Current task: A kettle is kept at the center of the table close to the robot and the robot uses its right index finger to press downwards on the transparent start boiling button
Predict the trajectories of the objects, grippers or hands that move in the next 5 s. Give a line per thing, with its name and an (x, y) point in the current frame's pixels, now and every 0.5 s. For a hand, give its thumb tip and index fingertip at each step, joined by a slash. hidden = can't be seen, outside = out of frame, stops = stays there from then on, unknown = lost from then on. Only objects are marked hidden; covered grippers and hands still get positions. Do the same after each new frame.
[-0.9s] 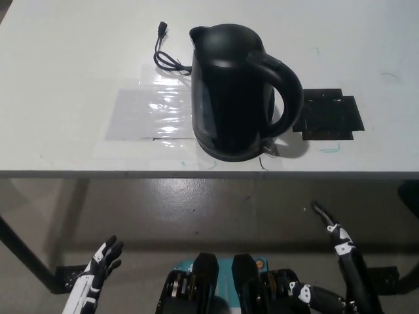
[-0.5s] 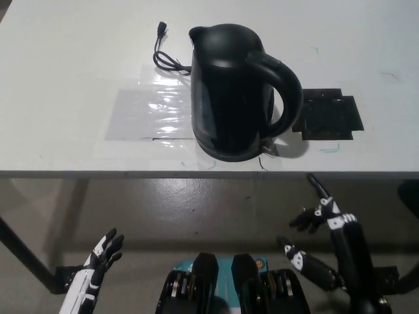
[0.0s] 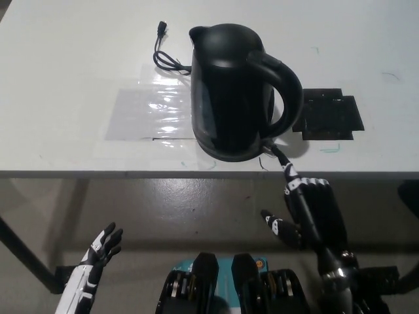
right robot hand: (263, 212)/(268, 143) (272, 221)/(274, 154) (274, 217)/(275, 151) (272, 213)/(272, 147) (270, 211)/(267, 144) (269, 205)/(265, 142) (269, 202)/(266, 140) (268, 200)/(266, 138) (265, 203)/(270, 138) (269, 236)/(286, 164) (283, 262)/(310, 189)

